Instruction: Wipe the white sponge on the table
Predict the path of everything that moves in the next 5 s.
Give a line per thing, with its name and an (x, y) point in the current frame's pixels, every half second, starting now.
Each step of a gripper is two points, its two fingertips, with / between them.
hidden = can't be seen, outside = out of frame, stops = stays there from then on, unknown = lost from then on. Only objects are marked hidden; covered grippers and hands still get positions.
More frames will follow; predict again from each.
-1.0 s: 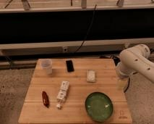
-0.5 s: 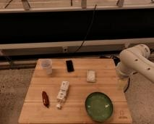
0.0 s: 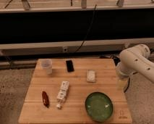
robot's right gripper: (119, 90)/(114, 73) (119, 90)/(114, 73) (113, 86)/(108, 69) (108, 84)/(103, 68) (105, 83)/(98, 68) (102, 83)/(95, 68) (101, 83)/(93, 69) (99, 82)/(91, 69) (98, 83)/(90, 70) (98, 83)/(89, 71) (98, 83)/(88, 71)

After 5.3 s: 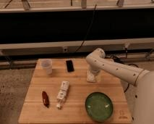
white sponge: (91, 76) (91, 76) (91, 76) (91, 76) (91, 76) (91, 76) (91, 76) (91, 76) (91, 78) (90, 79) (88, 80)
robot's right gripper: (98, 83)/(88, 72) (98, 83)/(88, 72) (97, 83)/(87, 73) (97, 83)/(87, 73) (97, 83)/(86, 73) (96, 83)/(86, 74) (94, 82)/(87, 76) (91, 81)/(89, 80) (91, 83)/(90, 82) (88, 84)/(87, 84) (85, 85)/(84, 85)

